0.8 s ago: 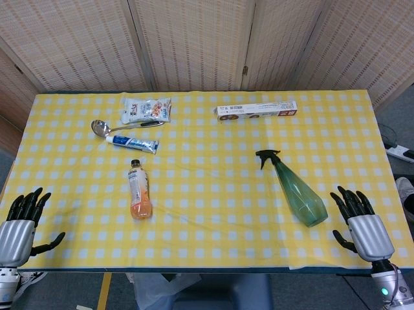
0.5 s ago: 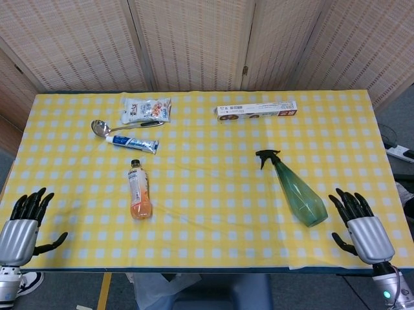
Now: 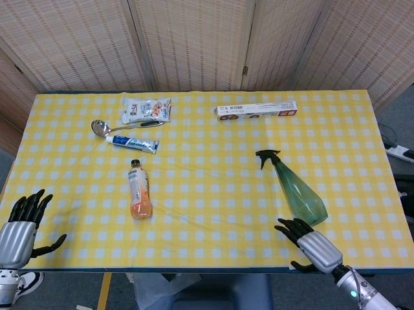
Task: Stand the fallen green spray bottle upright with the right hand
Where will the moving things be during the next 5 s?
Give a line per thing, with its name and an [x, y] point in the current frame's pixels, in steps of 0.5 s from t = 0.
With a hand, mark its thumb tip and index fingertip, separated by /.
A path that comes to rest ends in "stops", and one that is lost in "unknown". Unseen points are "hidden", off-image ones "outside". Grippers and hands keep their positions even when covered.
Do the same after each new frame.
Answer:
green spray bottle: [297, 192] [301, 189] [311, 173] [317, 165] [316, 167] [316, 167] [316, 167] [317, 166] [317, 166] [304, 162] [286, 150]
left robot hand: [65, 235]/[52, 195] [65, 234]/[50, 194] [63, 233]/[48, 193] [63, 231]/[48, 192] [66, 231]/[52, 192] [66, 234]/[52, 193] [60, 235]/[44, 193] [56, 234]/[40, 192] [56, 234]/[39, 192] [58, 235]/[42, 193] [63, 237]/[49, 195]
right robot hand: [292, 262]/[275, 227] [296, 255]/[281, 220] [316, 228]/[306, 193] [328, 210]/[322, 174] [336, 196]/[329, 159] [324, 178]/[317, 143] [304, 174]/[298, 145] [296, 173]/[291, 149] [292, 170]/[289, 149] [280, 162]/[281, 142] [272, 146]/[275, 129]

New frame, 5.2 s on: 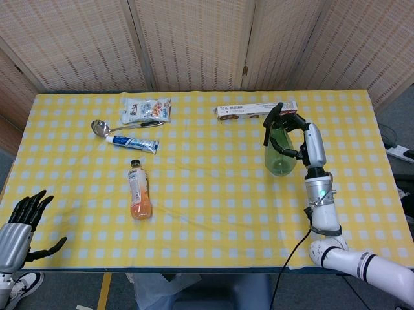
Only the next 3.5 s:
green spray bottle: [279, 144] [289, 156] [287, 163] [285, 162] [285, 164] [279, 166] stops
right robot hand: [271, 139]/[274, 122] [291, 155]/[296, 137] [292, 159]/[296, 142] [289, 158]/[295, 138] [292, 162]/[298, 144] [298, 170]/[305, 156] [319, 188]/[329, 165] [342, 205]/[360, 169]

